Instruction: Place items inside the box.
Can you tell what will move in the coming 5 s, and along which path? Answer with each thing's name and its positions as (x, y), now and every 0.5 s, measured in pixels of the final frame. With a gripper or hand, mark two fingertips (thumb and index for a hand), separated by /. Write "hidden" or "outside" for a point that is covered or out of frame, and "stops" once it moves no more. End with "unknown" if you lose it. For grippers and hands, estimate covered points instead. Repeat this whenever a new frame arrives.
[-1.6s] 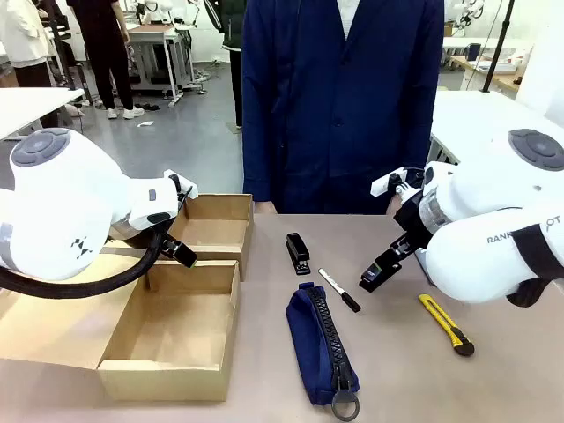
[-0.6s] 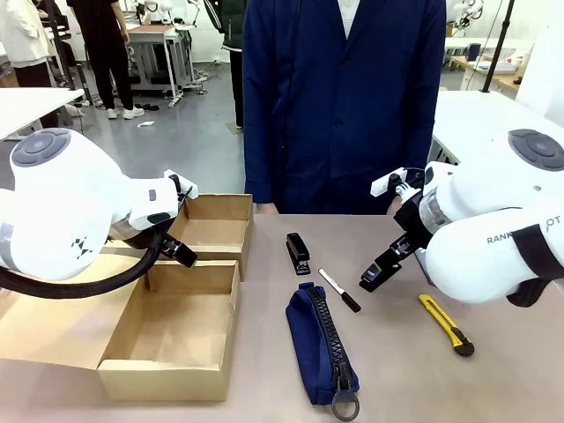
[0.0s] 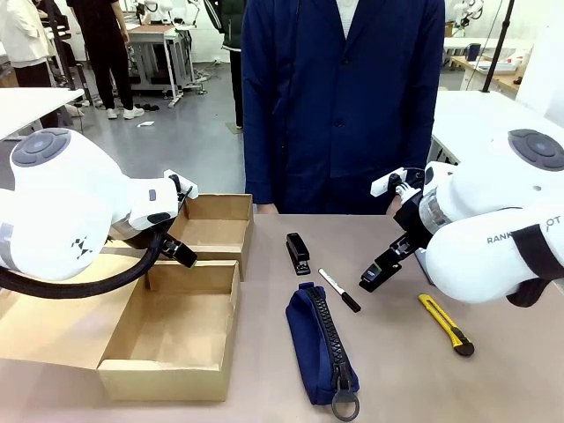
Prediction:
gray CAMPUS pencil case: (438, 246) (438, 246) (438, 246) (438, 246) (438, 246) (438, 246) (438, 246) (439, 246) (397, 207) (339, 187) (190, 198)
hand on the left: (275, 220)/(268, 232) (274, 220)/(267, 232) (273, 220)/(266, 232) (273, 221)/(265, 232) (272, 221)/(265, 233) (272, 221)/(265, 233) (272, 221)/(265, 233) (273, 219)/(266, 231) (311, 185)/(305, 193) (313, 148)/(315, 172) (197, 167)/(177, 167)
hand on the right: (388, 218)/(394, 229) (386, 218)/(393, 229) (385, 218)/(392, 229) (384, 218)/(391, 229) (384, 218)/(391, 229) (399, 217)/(409, 229) (426, 217)/(441, 228) (442, 244)/(460, 256) (385, 198)/(395, 215) (322, 147)/(330, 176) (356, 190)/(359, 197)
robot's left gripper: (192, 264)/(162, 245) (193, 238)/(160, 223) (114, 200)/(84, 197) outside outside/(13, 203) outside outside stops
robot's right gripper: (406, 243)/(377, 264) (415, 224)/(383, 240) (515, 192)/(489, 179) outside outside outside outside outside outside outside outside

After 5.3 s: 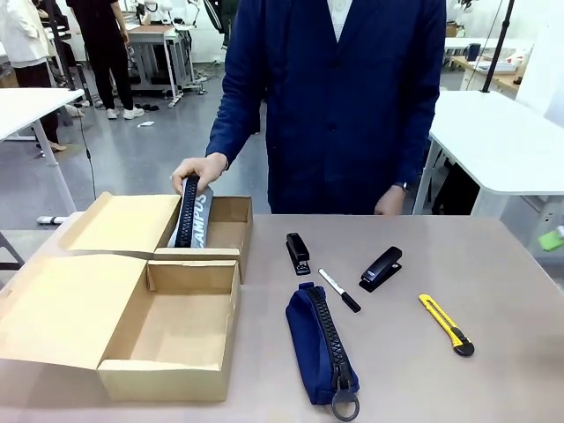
gray CAMPUS pencil case: (191, 216) (194, 225) stops
large black stapler: (381, 269) (381, 269) (381, 269) (381, 269) (381, 269) (381, 269) (380, 269) (389, 266) (438, 261) (528, 262) (503, 262)
white marker with black cap: (339, 290) (339, 290) (339, 290) (339, 290) (339, 290) (339, 290) (339, 290) (340, 287) (311, 267) (237, 228) (222, 230)
hand on the left: (199, 189)/(180, 192) (200, 205)/(183, 207) (221, 190)/(199, 191) (239, 211)/(226, 219) (248, 219)/(239, 230) (264, 215)/(256, 224) (292, 228)/(297, 237) (305, 262)/(327, 276) (287, 253)/(306, 266) (237, 215)/(241, 226) (246, 197)/(239, 211)
robot's right gripper: outside/(552, 243) (556, 254)/(531, 250) (441, 225)/(431, 254) (390, 244)/(399, 277) (380, 232)/(398, 263) (372, 248)/(389, 276) (381, 273)/(381, 273) (386, 271)/(387, 273) (438, 272)/(438, 272) (538, 286)/(538, 286) (536, 278)/(536, 278)

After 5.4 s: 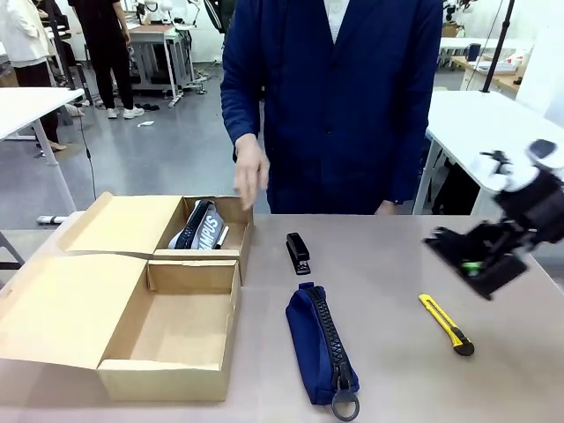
large black stapler: (460, 263) (320, 293) (242, 306) (210, 308) (189, 309) (167, 310) (155, 311) (177, 338) (193, 356) stops
small black stapler: (298, 254) (298, 254) (298, 254) (298, 254) (298, 254) (298, 254) (298, 254) (298, 254) (298, 254) (293, 252) (280, 249)
hand on the left: (264, 187)/(249, 205) (263, 206)/(253, 219) outside outside outside outside outside outside outside (305, 255)/(294, 267) (301, 237)/(292, 249)
robot's right gripper: (463, 278)/(463, 278) (304, 315)/(304, 315) (267, 323)/(267, 323) (189, 332)/(189, 332) (143, 318)/(143, 318) (159, 323)/(159, 323) (184, 319)/(137, 311) (198, 313)/(145, 305) (199, 312)/(144, 304) (190, 308)/(134, 298) (263, 304)/(221, 285)

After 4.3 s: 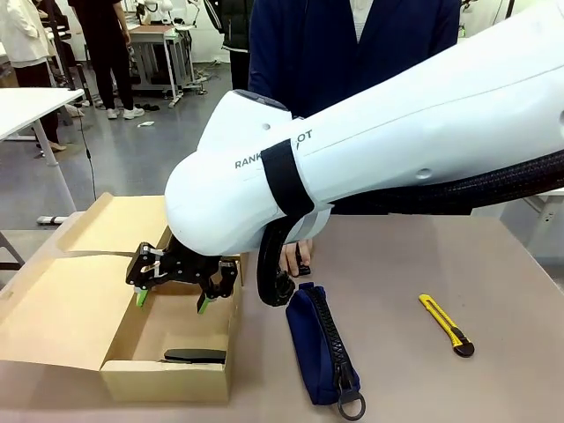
small black stapler: (298, 254) (285, 250) (272, 246) (259, 243) (246, 239) (233, 235) stops
hand on the left: (307, 263)/(294, 274) (302, 245)/(292, 256) (298, 227)/(290, 238) (294, 209)/(289, 220) (290, 191)/(287, 201) (285, 173)/(285, 183) (265, 215)/(256, 226) outside outside outside outside
hand on the right: outside outside outside outside outside outside (366, 215)/(373, 226) (363, 214)/(371, 225) (363, 214)/(370, 225) (360, 212)/(367, 222) (352, 208)/(356, 214)
robot's right gripper: (197, 310)/(142, 301) (209, 304)/(153, 293) (306, 317)/(277, 295) (306, 317)/(277, 295) (306, 317)/(277, 295) (335, 316)/(314, 289) (428, 239)/(433, 190) outside outside outside outside

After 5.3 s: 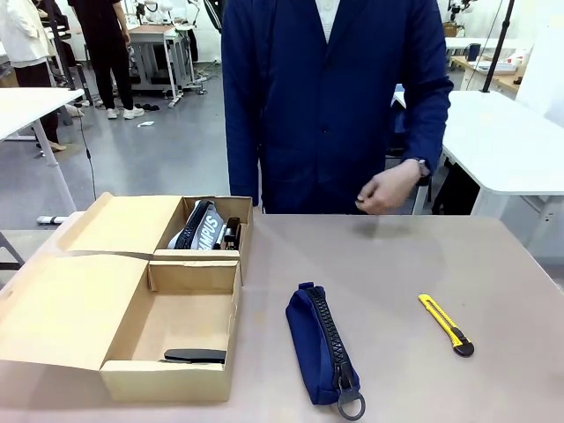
yellow utility knife: (447, 325) (447, 325) (449, 321) (367, 228) (318, 189) (264, 213) (221, 234) stops
hand on the left: (264, 218)/(255, 228) (264, 216)/(256, 227) (267, 214)/(259, 226) (317, 188)/(317, 212) (320, 184)/(326, 201) (272, 201)/(261, 215) (237, 209)/(214, 220) (286, 177)/(284, 185) outside outside outside
hand on the right: (359, 199)/(359, 207) (439, 315)/(473, 335) (447, 327)/(474, 352) (367, 226)/(379, 241) (338, 178)/(345, 196) (365, 198)/(371, 213) (385, 215)/(391, 226) (372, 215)/(379, 226) outside outside outside
robot's right gripper: outside outside outside outside outside (413, 276)/(382, 251) (417, 275)/(385, 249) (380, 304)/(336, 293) (343, 341)/(291, 344) (350, 337)/(302, 342) (327, 344)/(311, 346)

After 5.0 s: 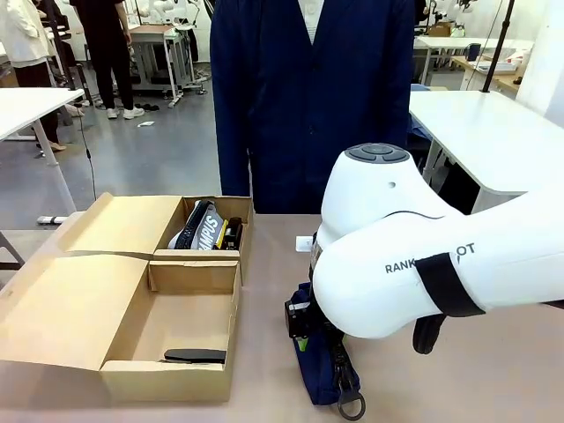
navy blue pencil case: (323, 346) (320, 346) (316, 338) (313, 304) (314, 289) (321, 287) (319, 289) (317, 290) (310, 291) (266, 291) (182, 296)
cardboard box with hinged lid: (162, 232) (162, 232) (162, 232) (163, 225) (200, 220) (204, 234) stops
hand on the left: outside outside (163, 187)/(167, 196) (161, 175)/(165, 188) (198, 154)/(191, 169) (254, 180)/(229, 190) (249, 188)/(236, 191) (250, 192)/(240, 193) (255, 192)/(251, 201) (268, 188)/(266, 197) outside
hand on the right: outside outside (241, 214)/(227, 231) (240, 226)/(224, 243) (238, 230)/(227, 249) (234, 221)/(241, 242) (234, 222)/(240, 242) (235, 227)/(242, 245) (254, 232)/(265, 249) (310, 212)/(316, 222) outside
robot's right gripper: (327, 344)/(311, 346) (325, 343)/(314, 344) (322, 339)/(321, 339) (321, 323)/(317, 321) (320, 289)/(316, 287) (329, 284)/(325, 282) (327, 287)/(323, 284) (324, 287)/(320, 285) (323, 289)/(319, 286) (273, 281)/(269, 279) (182, 288)/(177, 285)

